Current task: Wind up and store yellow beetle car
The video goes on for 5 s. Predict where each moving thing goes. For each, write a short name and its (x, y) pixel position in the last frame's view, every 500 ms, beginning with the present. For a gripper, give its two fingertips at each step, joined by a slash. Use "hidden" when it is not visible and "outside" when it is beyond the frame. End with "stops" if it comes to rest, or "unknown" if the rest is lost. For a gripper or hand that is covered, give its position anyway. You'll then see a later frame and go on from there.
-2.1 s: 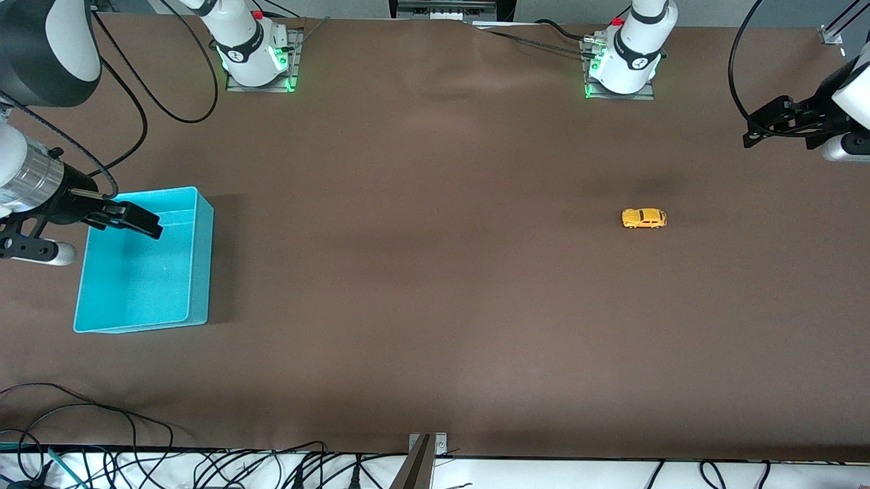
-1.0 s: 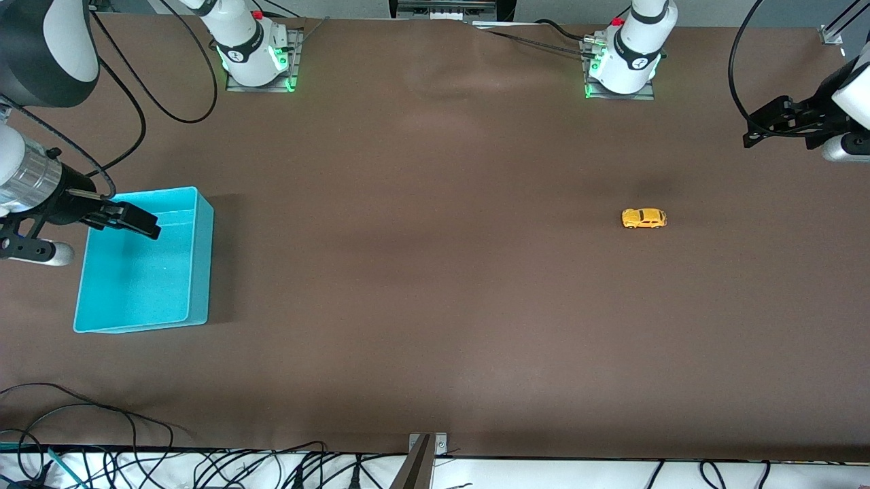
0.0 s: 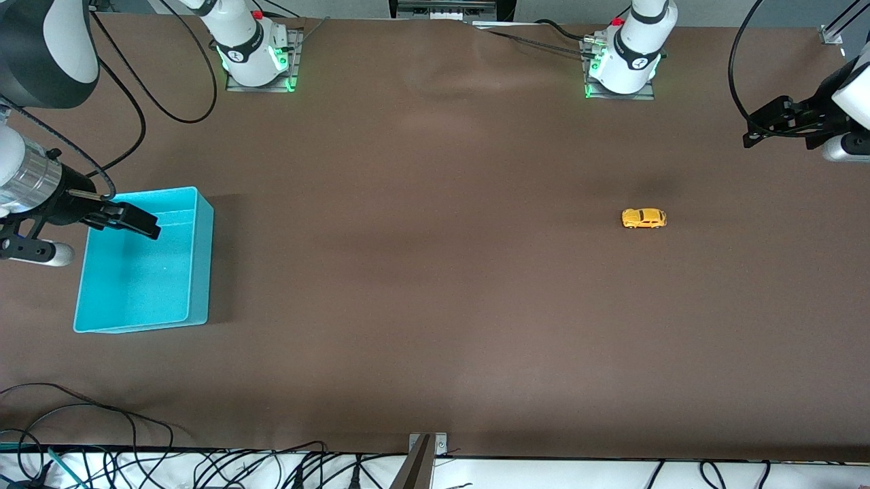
robot's left gripper: (748, 141)/(804, 143) (748, 141)/(804, 143) (748, 141)/(804, 143) (748, 141)/(804, 143) (748, 141)/(804, 143) (748, 141)/(804, 143) (748, 141)/(804, 143) (748, 141)/(804, 143) (748, 141)/(804, 143) (727, 150)/(780, 152) (703, 177)/(748, 177)

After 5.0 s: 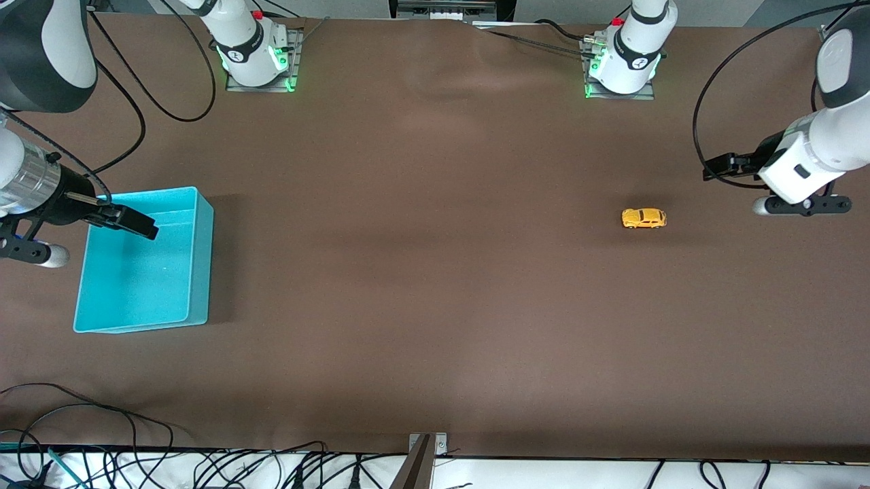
yellow beetle toy car: (644, 219) (644, 219) (644, 219) (644, 219) (644, 219) (644, 219) (644, 219) (645, 219) (649, 219) (654, 219) (679, 219)
robot's left gripper: (705, 175)/(751, 175) (678, 199)/(718, 198) (660, 205)/(697, 207) (659, 192)/(690, 212) (657, 193)/(674, 224) (649, 201)/(656, 233) (647, 201)/(651, 231) (647, 209)/(648, 224) (647, 209)/(648, 224) (658, 210)/(659, 225) (684, 211)/(685, 225)

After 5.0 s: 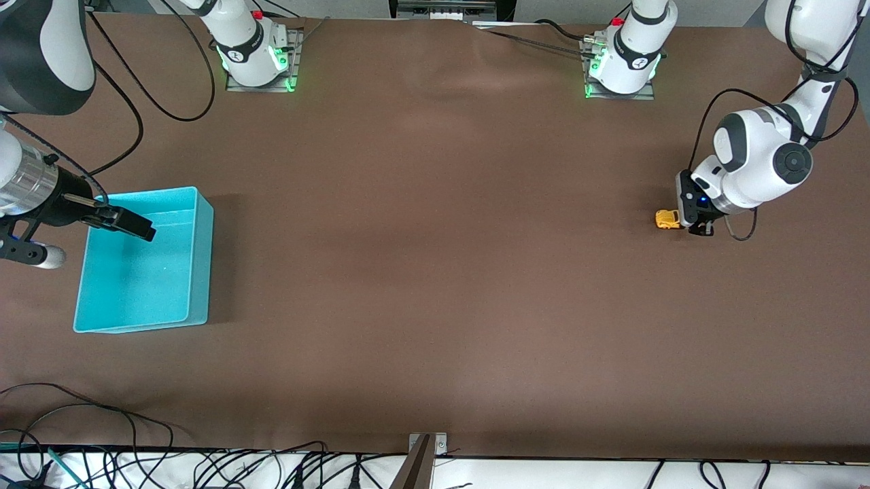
yellow beetle toy car: (677, 219) (703, 219) (703, 219) (698, 219) (651, 220) (516, 230) (372, 243) (251, 254) (235, 255) stops
robot's left gripper: (681, 211)/(683, 225) (706, 211)/(708, 225) (706, 211)/(708, 225) (700, 206)/(703, 228) (697, 200)/(701, 232) (698, 201)/(703, 233) (698, 202)/(702, 233) (703, 204)/(709, 236) (704, 204)/(710, 237) (720, 203)/(728, 237) (745, 184)/(755, 221)
robot's right gripper: (104, 223)/(151, 235) (104, 223)/(151, 235) (104, 223)/(151, 235) (104, 223)/(151, 235) (104, 223)/(151, 235) (104, 223)/(151, 235) (104, 223)/(151, 235) (103, 222)/(150, 234) (104, 228)/(153, 229) (143, 248)/(184, 228) (180, 277)/(205, 241)

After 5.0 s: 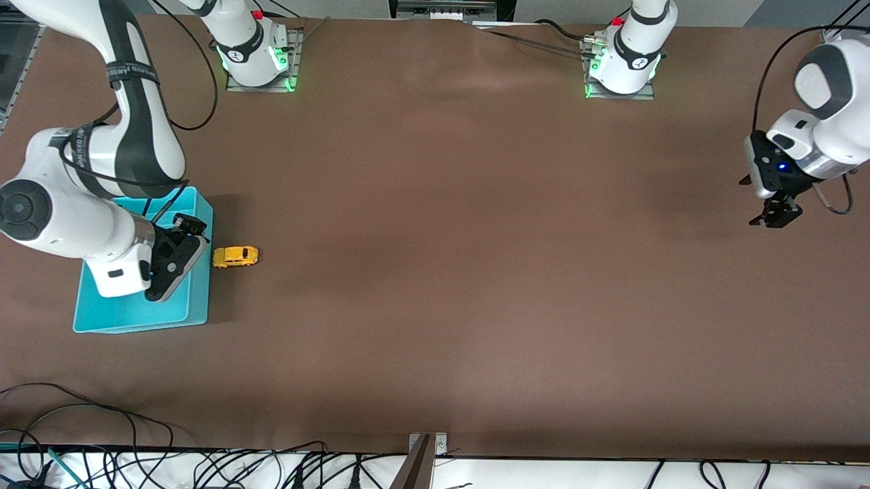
yellow beetle toy car: (235, 255) (235, 255) (235, 255) (235, 255) (235, 255) (235, 254) (230, 252) (176, 247) (150, 242) (149, 237) (150, 235)
robot's left gripper: (744, 186)/(753, 223) (767, 151)/(789, 193) (778, 99)/(821, 138) (756, 93)/(814, 113) (756, 103)/(815, 114) (749, 105)/(808, 111) (740, 105)/(799, 112) (736, 107)/(794, 113) (739, 108)/(796, 114) (737, 115)/(794, 120) (729, 121)/(785, 127)
robot's right gripper: (177, 276)/(204, 240) (208, 277)/(219, 239) (231, 272)/(237, 236) (237, 268)/(241, 234) (235, 267)/(238, 234) (238, 262)/(239, 246) (238, 262)/(241, 245) (170, 258)/(177, 240) (140, 250)/(150, 234) (140, 241)/(151, 227) (146, 239)/(157, 226)

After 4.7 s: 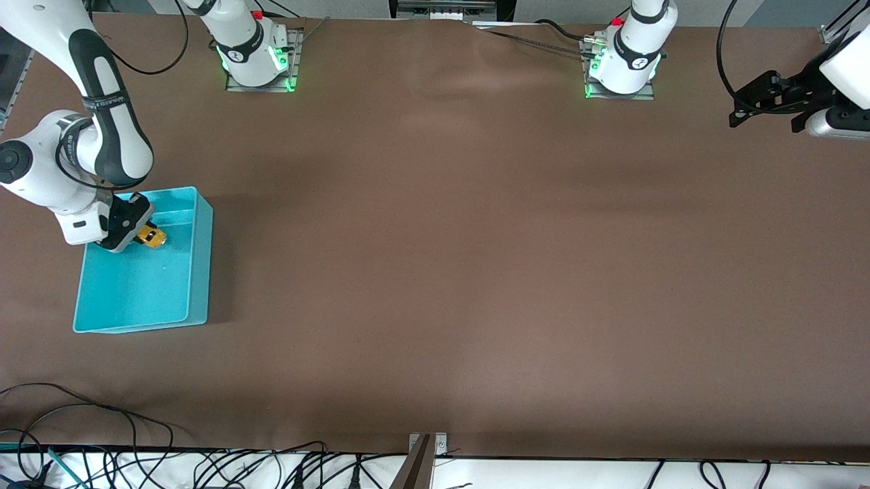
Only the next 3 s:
robot's right gripper: (142, 240)/(153, 226) (147, 239)/(158, 225) (140, 245)/(160, 223) (106, 257)/(137, 230) (88, 235)/(128, 216) (100, 215)/(152, 211) (100, 211)/(151, 211)

